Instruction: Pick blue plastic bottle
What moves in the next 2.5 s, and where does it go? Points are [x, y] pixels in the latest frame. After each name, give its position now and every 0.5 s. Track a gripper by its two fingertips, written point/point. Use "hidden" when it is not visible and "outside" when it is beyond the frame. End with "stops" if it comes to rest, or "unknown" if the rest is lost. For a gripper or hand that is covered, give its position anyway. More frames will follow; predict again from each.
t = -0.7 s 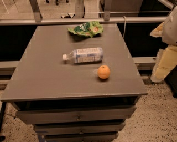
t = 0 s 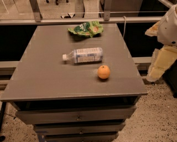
robot gripper: [150, 80]/[146, 33] [124, 76]/[120, 36] [102, 72]/[101, 37] [85, 68]/[86, 38] [79, 67]/[80, 39] [79, 64]/[80, 46]

